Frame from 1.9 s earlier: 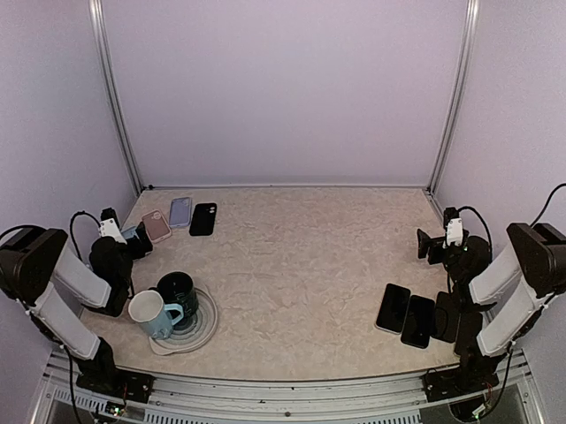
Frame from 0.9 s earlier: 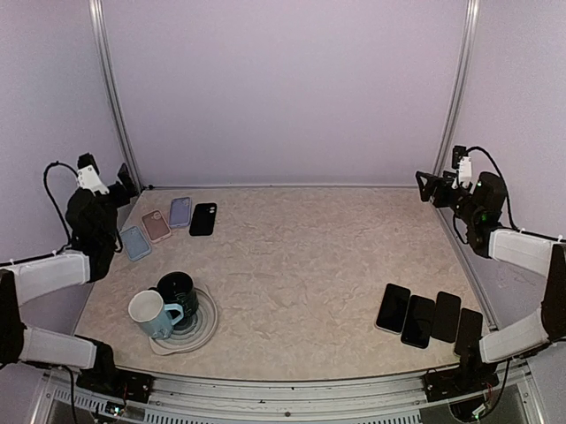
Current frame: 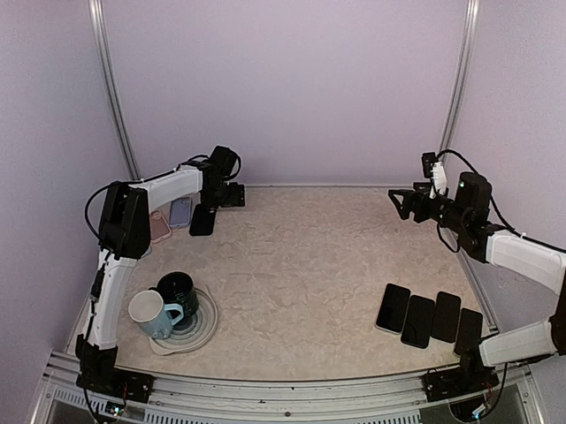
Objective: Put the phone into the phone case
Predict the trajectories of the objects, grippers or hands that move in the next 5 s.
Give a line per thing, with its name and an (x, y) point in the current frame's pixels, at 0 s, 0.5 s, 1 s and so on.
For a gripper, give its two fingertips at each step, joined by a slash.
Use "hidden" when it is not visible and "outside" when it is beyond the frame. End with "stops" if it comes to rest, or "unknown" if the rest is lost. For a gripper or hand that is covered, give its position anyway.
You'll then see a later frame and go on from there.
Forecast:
black phone case: (203, 219) (203, 219) (242, 249) (295, 282) (299, 285) (301, 286) (301, 286) (301, 286) (301, 286) (305, 287) (311, 289)
black phone with silver edge: (393, 308) (393, 308) (393, 308) (393, 308) (393, 308) (393, 308) (386, 307) (361, 299) (361, 299) (357, 298) (356, 289)
robot's left gripper: (213, 204)/(239, 202) (209, 225)/(227, 223) (231, 239)/(232, 239) (310, 275)/(311, 275) (306, 294)/(323, 287) (279, 227)/(304, 219) (266, 237)/(291, 232) (259, 253)/(282, 251) (268, 270)/(278, 270) (283, 295)/(289, 297) (294, 303)/(301, 305)
robot's right gripper: (389, 193)/(413, 185) (388, 191)/(411, 182) (386, 192)/(410, 183) (381, 208)/(405, 205) (382, 259)/(411, 258) (385, 294)/(419, 297) (367, 302)/(399, 304) (344, 297)/(378, 295) (343, 299)/(376, 296) (343, 298)/(368, 294) (342, 290)/(365, 285)

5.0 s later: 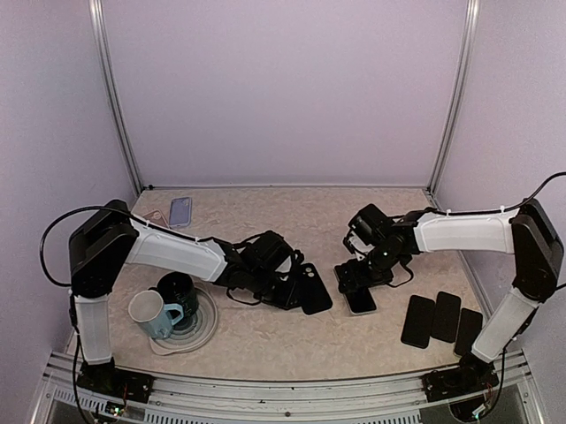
black phone with silver edge: (356, 289) (310, 279) (308, 281) (312, 285) (315, 287) (318, 286) (317, 279) (319, 258) (310, 257) (306, 257) (294, 235)
robot's left gripper: (293, 302)/(300, 303) (269, 258)/(278, 257) (261, 253)/(270, 252) (260, 254)/(269, 253) (260, 254)/(269, 254) (259, 256)/(268, 255) (259, 256)/(268, 255) (253, 239)/(274, 234) (286, 237)/(295, 232) (293, 241)/(294, 240) (287, 233)/(288, 233)
robot's right gripper: (341, 288)/(364, 283) (290, 272)/(316, 264) (295, 282)/(320, 271) (296, 286)/(320, 276) (300, 289)/(324, 280) (307, 286)/(332, 280) (304, 278)/(330, 274) (305, 264)/(326, 249) (300, 265)/(313, 239) (295, 265)/(308, 238) (299, 249)/(322, 215)

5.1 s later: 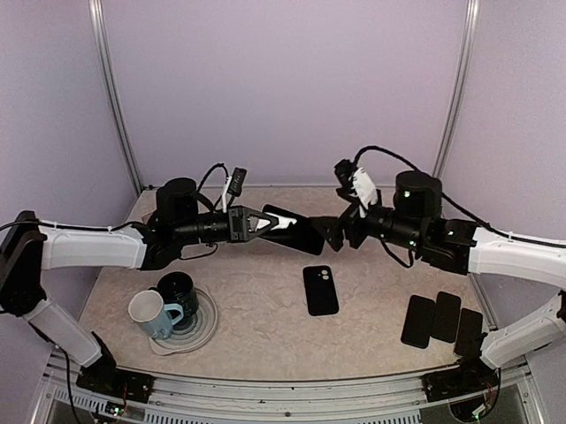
black phone with silver edge: (291, 230) (282, 150) (296, 158) (309, 157) (316, 200) (304, 211) (295, 211) (299, 212) (311, 234) (319, 266) (322, 280)
robot's left gripper: (276, 221)/(277, 220) (255, 151)/(256, 152) (269, 160)/(270, 161) (269, 169)/(276, 185) (277, 191)/(289, 221) (297, 221)/(298, 224) (287, 219)/(288, 221) (293, 221)/(293, 223) (272, 216)/(289, 224) (276, 249)/(294, 255) (280, 266)/(297, 270)
robot's right gripper: (310, 220)/(337, 193) (305, 191)/(317, 171) (306, 165)/(308, 160) (322, 153)/(322, 151) (325, 203)/(325, 200) (314, 214)/(313, 211) (310, 237)/(306, 218) (302, 214)/(302, 213) (315, 228)/(315, 227) (322, 263)/(322, 263) (323, 277)/(324, 278)

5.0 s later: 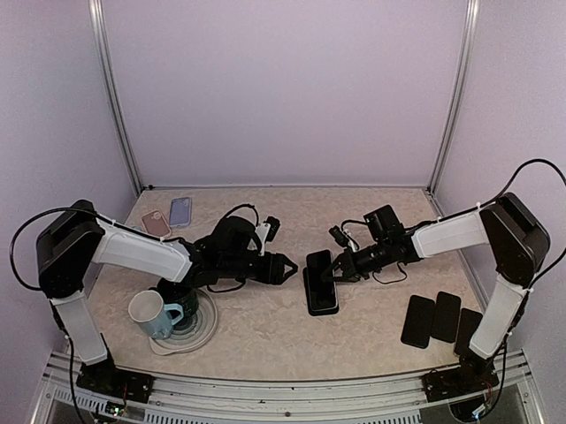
robot's left gripper: (279, 265)/(296, 269) (282, 273)/(299, 277) (286, 278)/(298, 281) (292, 282)/(297, 283) (292, 282)/(297, 282) (292, 282)/(297, 282) (292, 282)/(297, 282) (292, 282)/(297, 282) (280, 270)/(296, 269) (293, 269)/(299, 268) (295, 271)/(298, 271)
robot's right gripper: (323, 277)/(324, 278) (320, 279)/(321, 279) (320, 280)/(325, 280) (317, 280)/(323, 279) (316, 279)/(328, 276) (327, 277)/(338, 273) (332, 290)/(333, 290) (330, 293)/(333, 291) (324, 248)/(332, 247) (319, 264)/(322, 263) (320, 269)/(322, 269)

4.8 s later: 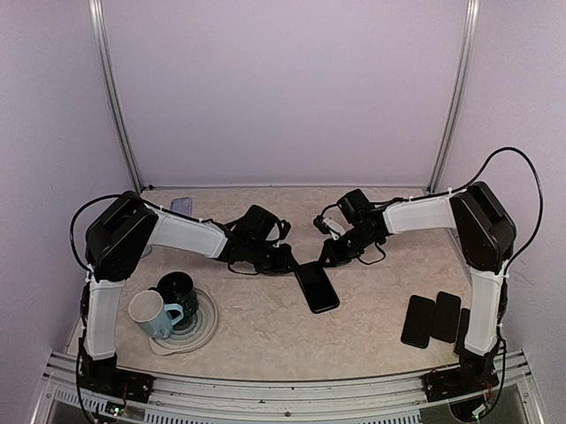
black phone case: (317, 287) (317, 287) (317, 287) (318, 287) (318, 295) (318, 302) (318, 304) (321, 308) stops
black phone with silver edge: (317, 287) (317, 287) (317, 287) (318, 287) (318, 295) (318, 302) (318, 304) (321, 308) stops
robot's left gripper: (294, 270)/(298, 270) (294, 274)/(297, 275) (294, 276)/(296, 276) (294, 270)/(304, 273) (277, 264)/(289, 266) (288, 290)/(298, 292) (290, 289)/(295, 291) (304, 294)/(309, 295) (292, 319)/(300, 333) (313, 345)/(315, 350) (326, 339)/(328, 344)
robot's right gripper: (319, 266)/(321, 266) (321, 270)/(322, 270) (314, 264)/(320, 262) (307, 253)/(315, 251) (314, 265)/(314, 265) (335, 286)/(336, 286) (340, 297)/(340, 297) (345, 312)/(345, 312) (333, 254)/(341, 249) (324, 272)/(326, 269) (318, 285)/(319, 284)

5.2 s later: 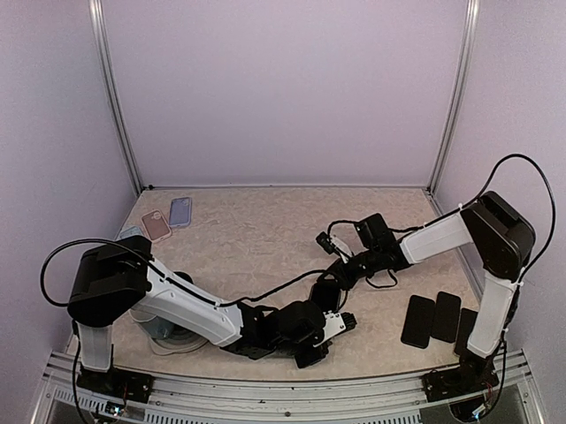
black phone case: (323, 307) (323, 311) (324, 314) (328, 317) (332, 318) (331, 319) (329, 319) stops
black phone with silver edge: (323, 307) (323, 311) (324, 314) (328, 317) (332, 318) (331, 319) (329, 319) stops
robot's left gripper: (327, 339)/(329, 344) (338, 341)/(340, 346) (309, 259)/(314, 263) (298, 307)/(302, 310) (308, 309)/(315, 314) (307, 280)/(322, 282) (314, 297)/(325, 299) (313, 302)/(321, 304) (311, 307)/(316, 309) (311, 304)/(318, 308) (302, 300)/(315, 303)
robot's right gripper: (319, 285)/(320, 284) (318, 282)/(322, 279) (338, 256)/(347, 254) (342, 292)/(356, 292) (344, 295)/(356, 293) (346, 294)/(354, 293) (347, 302)/(347, 302) (344, 304)/(345, 304) stops

